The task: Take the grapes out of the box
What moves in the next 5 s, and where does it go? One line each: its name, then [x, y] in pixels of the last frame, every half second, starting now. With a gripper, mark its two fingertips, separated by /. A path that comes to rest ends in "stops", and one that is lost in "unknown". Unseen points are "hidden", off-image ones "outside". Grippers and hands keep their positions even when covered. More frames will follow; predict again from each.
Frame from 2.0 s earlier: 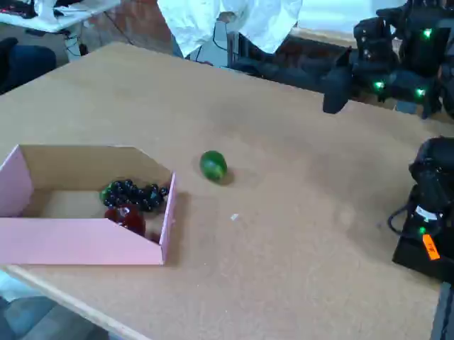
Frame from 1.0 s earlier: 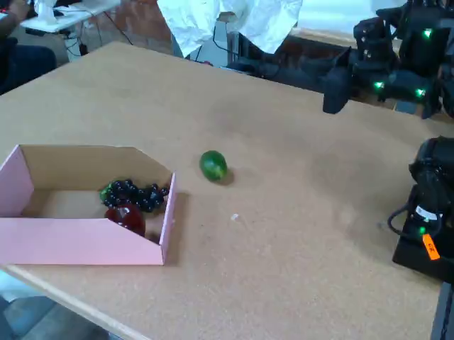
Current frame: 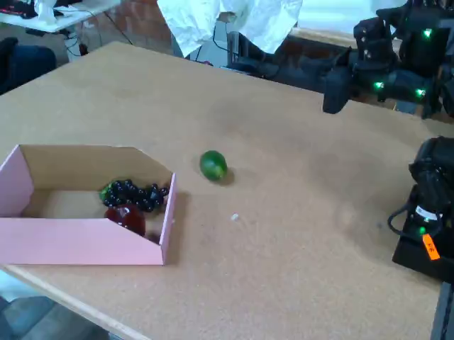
gripper: [299, 65]/[299, 65] [300, 64]/[300, 64] [300, 54]/[300, 54] [299, 52]/[299, 52] [278, 57]/[278, 57] [246, 60]/[246, 60] [218, 67]/[218, 67] [188, 79]/[188, 79] [166, 94]/[166, 94] [152, 99]/[152, 99] [146, 107]/[146, 107]

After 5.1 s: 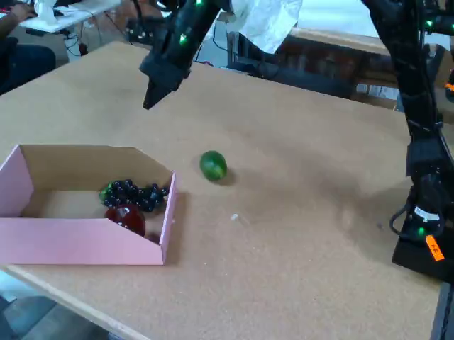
gripper: [146, 109]/[146, 109] [149, 119]/[149, 119] [144, 134]/[144, 134] [133, 146]/[133, 146] [134, 150]/[134, 150] [136, 160]/[136, 160] [131, 164]/[131, 164] [126, 168]/[126, 168] stops

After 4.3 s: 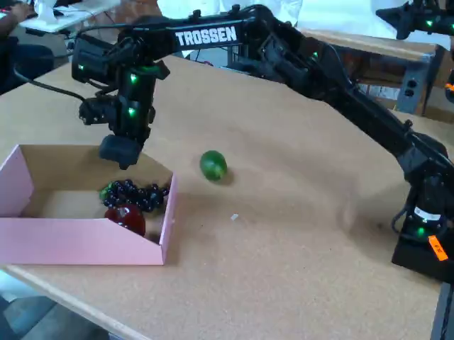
gripper: [124, 168]/[124, 168] [124, 169]/[124, 169] [123, 169]/[123, 169] [123, 169]/[123, 169] [123, 169]/[123, 169] [131, 179]/[131, 179] [131, 184]/[131, 184] [125, 182]/[125, 182] [123, 181]/[123, 181] [121, 184]/[127, 173] [124, 190]/[129, 178]

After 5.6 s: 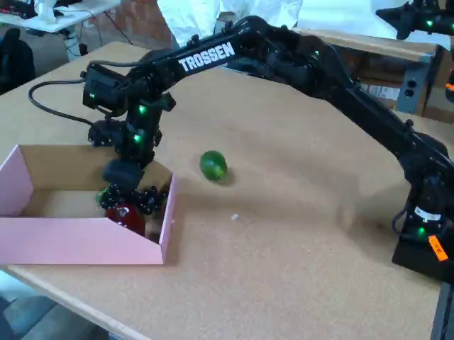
bunch of dark grapes: [131, 199] [131, 199] [131, 198] [130, 196] [128, 197] [124, 193] [119, 185] [117, 176] [125, 165] [133, 155] [142, 150]
gripper: [124, 194]/[130, 182] [123, 195]/[130, 181] [125, 202]/[132, 188] [128, 203]/[133, 191] [130, 201]/[131, 198] [127, 195]/[128, 192] [122, 182]/[124, 178] [115, 166]/[117, 162] [123, 155]/[125, 152] [130, 140]/[131, 137] [143, 137]/[145, 133]

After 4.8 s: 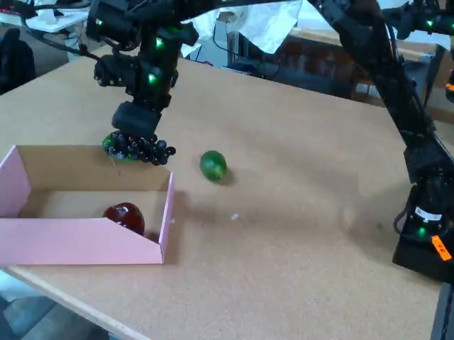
bunch of dark grapes: [138, 148] [148, 153] [190, 152] [205, 165] [220, 177] [235, 189] [232, 197] [232, 211] [232, 218] [227, 227] [225, 232]
gripper: [138, 136]/[140, 132] [150, 137]/[152, 133] [192, 139]/[194, 135] [232, 153]/[233, 149] [237, 163]/[238, 160] [237, 176]/[238, 172] [236, 188]/[237, 184] [234, 202]/[236, 198] [234, 209]/[235, 205] [232, 211]/[236, 204] [229, 215]/[235, 202]

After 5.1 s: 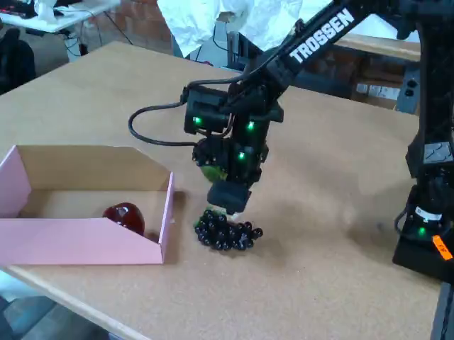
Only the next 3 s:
gripper: [229, 216]/[234, 202] [227, 215]/[233, 202] [228, 215]/[234, 202] [228, 215]/[234, 202] [238, 194]/[242, 181] [245, 173]/[250, 161] [245, 174]/[249, 161]

